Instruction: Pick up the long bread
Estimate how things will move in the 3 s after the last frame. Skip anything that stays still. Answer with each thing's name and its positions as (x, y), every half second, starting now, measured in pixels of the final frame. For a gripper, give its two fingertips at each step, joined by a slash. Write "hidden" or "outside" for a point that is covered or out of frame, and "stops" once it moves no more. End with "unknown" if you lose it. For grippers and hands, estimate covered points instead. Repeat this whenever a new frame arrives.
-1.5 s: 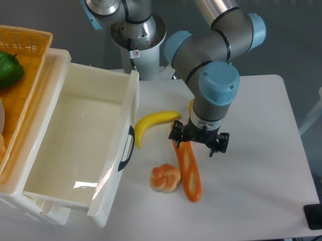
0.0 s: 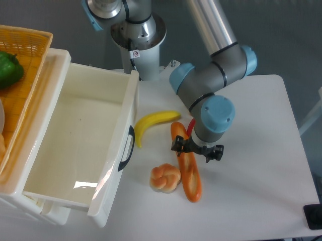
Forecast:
gripper: (207, 159)/(181, 153) (202, 164)/(177, 158) (202, 165)/(177, 159) (200, 165)/(178, 160) (192, 165)/(187, 164) (193, 167)/(193, 167) (192, 161)/(192, 161)

